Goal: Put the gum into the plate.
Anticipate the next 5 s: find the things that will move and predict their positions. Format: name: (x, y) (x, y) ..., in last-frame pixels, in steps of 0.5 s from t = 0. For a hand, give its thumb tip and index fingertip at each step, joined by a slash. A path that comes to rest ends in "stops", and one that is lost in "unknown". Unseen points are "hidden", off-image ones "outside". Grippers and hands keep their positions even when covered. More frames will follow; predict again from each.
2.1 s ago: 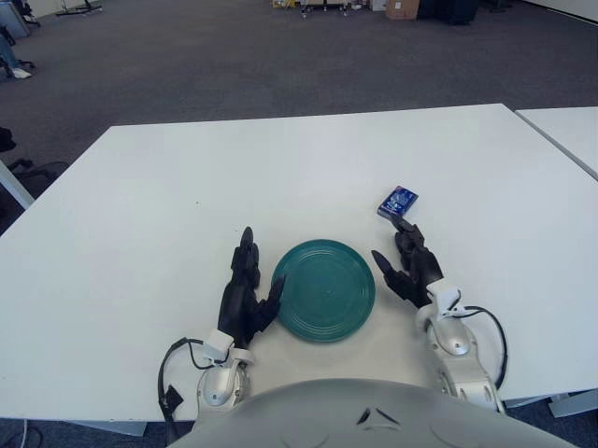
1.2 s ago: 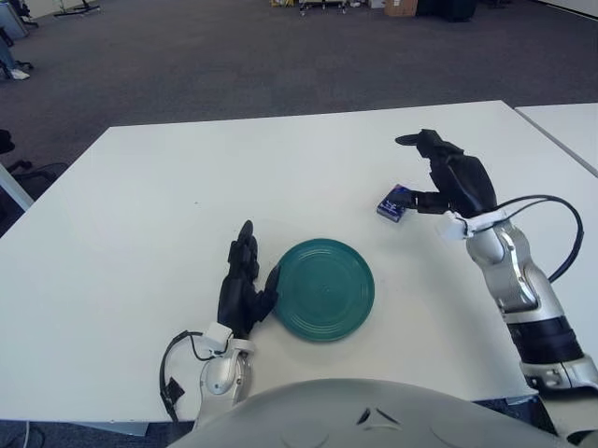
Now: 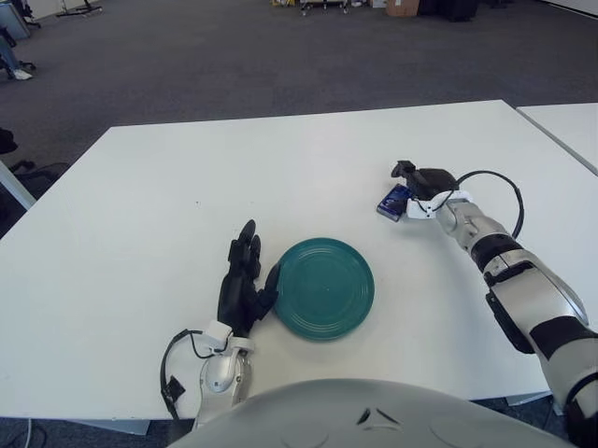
blue gum pack: (396, 203) (396, 203) (395, 203) (392, 205) (389, 207) (389, 206) (389, 204) (387, 203) (384, 199) stops
right robot hand: (400, 202)/(392, 175) (397, 209)/(387, 181) (393, 215)/(383, 186) (387, 221)/(378, 190) (381, 227)/(373, 194) (380, 226)/(373, 193) (379, 223)/(374, 191) (377, 221)/(372, 189) (368, 218)/(369, 187) (360, 211)/(364, 189) (366, 203)/(370, 189)

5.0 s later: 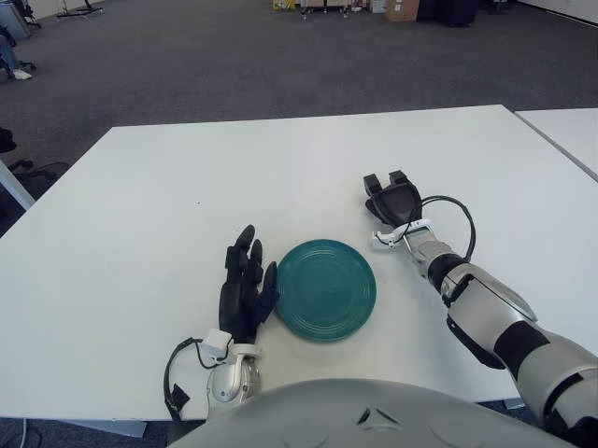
blue gum pack: (386, 196) (386, 195) (381, 188) (377, 180) stops
left robot hand: (274, 262)/(251, 226) (266, 261)/(249, 227) (264, 261)/(250, 227) (264, 260)/(253, 227) (269, 260)/(261, 227) (275, 261)/(268, 228) stops
right robot hand: (366, 203)/(370, 189) (367, 202)/(370, 189) (364, 204)/(366, 184) (368, 213)/(368, 179) (381, 215)/(373, 174) (385, 210)/(372, 171) (386, 213)/(376, 176) (382, 212)/(374, 175) (381, 202)/(373, 168) (380, 196)/(373, 163) (378, 204)/(373, 172)

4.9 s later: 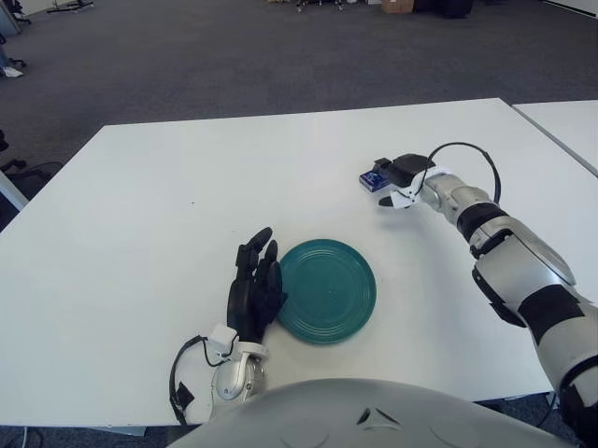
blue gum pack: (377, 177) (376, 178) (377, 179) (383, 183) (394, 196) (402, 214) (405, 231) (404, 242) stops
left robot hand: (277, 262)/(270, 229) (277, 262)/(270, 229) (274, 261)/(269, 229) (269, 261)/(267, 228) (263, 261)/(266, 228) (264, 261)/(267, 229) (264, 261)/(267, 229) (263, 261)/(267, 229) stops
right robot hand: (378, 203)/(374, 171) (377, 212)/(372, 175) (377, 213)/(373, 175) (392, 219)/(383, 180) (416, 234)/(397, 193) (432, 256)/(403, 214) (442, 277)/(407, 232) (446, 293)/(405, 246) (446, 295)/(404, 248) (438, 284)/(400, 236) (416, 265)/(384, 214)

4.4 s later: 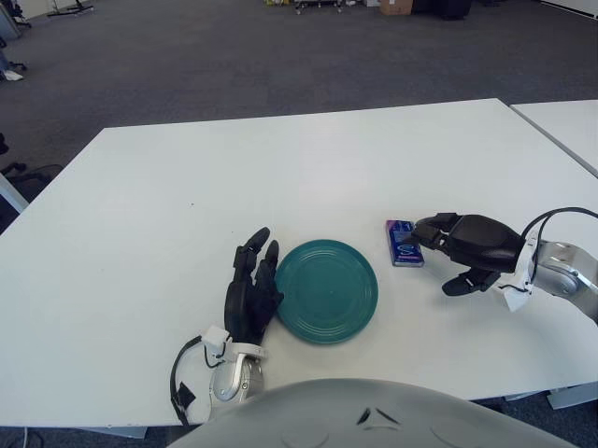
blue gum pack: (405, 244) (405, 244) (405, 244) (405, 244) (405, 244) (405, 244) (405, 243) (405, 243) (392, 231) stops
left robot hand: (263, 261)/(267, 229) (260, 261)/(265, 228) (257, 261)/(263, 226) (253, 262)/(262, 226) (251, 262)/(263, 226) stops
right robot hand: (443, 288)/(403, 241) (421, 269)/(388, 219) (399, 249)/(372, 196) (382, 261)/(364, 204) (378, 273)/(371, 214) (379, 274)/(377, 218) (384, 273)/(383, 218) (386, 272)/(386, 218) (390, 256)/(388, 206) stops

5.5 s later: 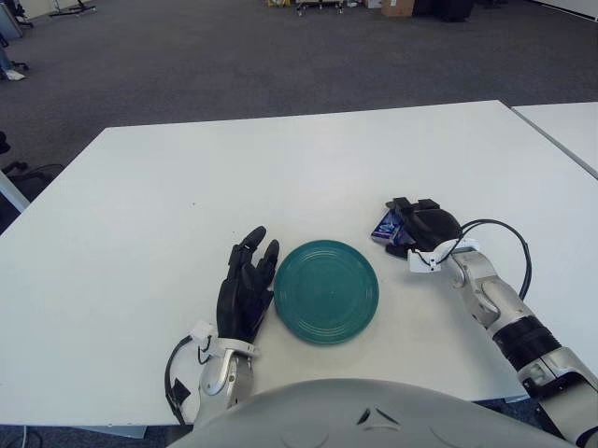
blue gum pack: (391, 227) (385, 228) (383, 228) (383, 225) (378, 211) (363, 216) (346, 228) (332, 241) (329, 262) (326, 279) (327, 290)
right robot hand: (386, 248)/(388, 206) (383, 237)/(396, 215) (381, 238)/(393, 216) (380, 236)/(392, 214) (377, 222)/(389, 200) (365, 228)/(373, 203) (351, 240)/(354, 212) (340, 253)/(338, 223) (336, 272)/(332, 242) (333, 288)/(325, 257) (336, 294)/(321, 258)

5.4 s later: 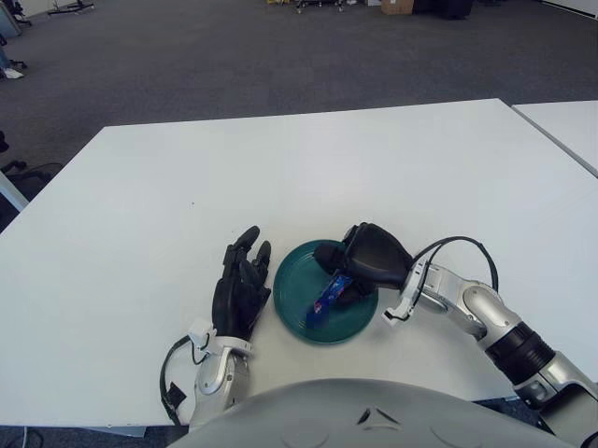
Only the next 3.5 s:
left robot hand: (244, 261)/(257, 227) (244, 261)/(257, 227) (241, 267)/(254, 227) (237, 270)/(252, 227) (232, 271)/(249, 227) (227, 272)/(248, 228) (228, 271)/(244, 227) (242, 271)/(246, 229)
right robot hand: (338, 299)/(318, 259) (337, 301)/(307, 255) (342, 300)/(294, 238) (340, 288)/(300, 219) (347, 268)/(324, 196) (362, 245)/(360, 178) (387, 243)/(390, 181) (400, 261)/(396, 199)

